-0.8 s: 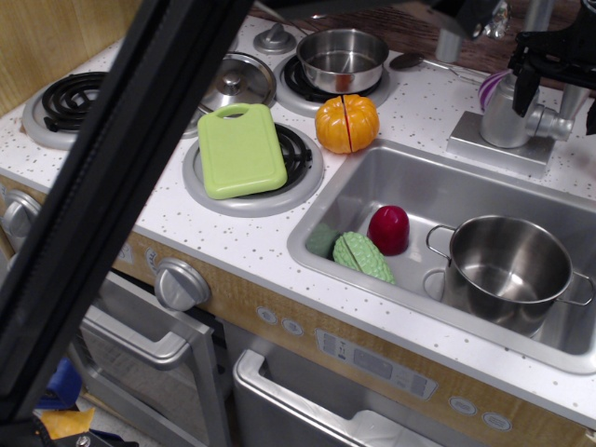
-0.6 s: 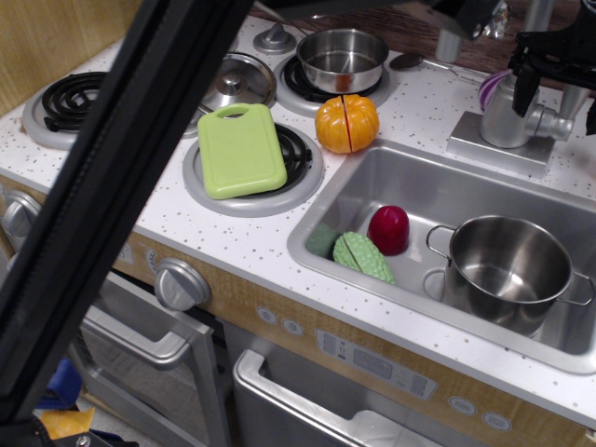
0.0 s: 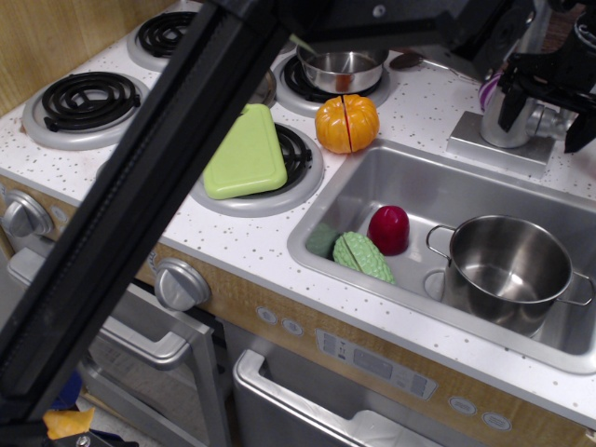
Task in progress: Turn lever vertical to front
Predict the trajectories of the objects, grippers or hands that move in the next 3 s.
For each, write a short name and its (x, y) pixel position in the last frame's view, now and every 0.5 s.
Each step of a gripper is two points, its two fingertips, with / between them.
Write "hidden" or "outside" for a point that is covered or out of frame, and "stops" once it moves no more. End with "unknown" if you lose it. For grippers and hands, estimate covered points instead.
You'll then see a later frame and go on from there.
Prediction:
silver faucet lever: (569, 106) (569, 106) (569, 106) (569, 106) (566, 113) (560, 128) (554, 142)
black robot gripper: (505, 130)/(568, 152) (530, 102)/(586, 122) (549, 88)/(594, 104) (556, 94)/(592, 106) (550, 115)/(586, 125) (541, 141)/(577, 149) (534, 161)/(570, 169)

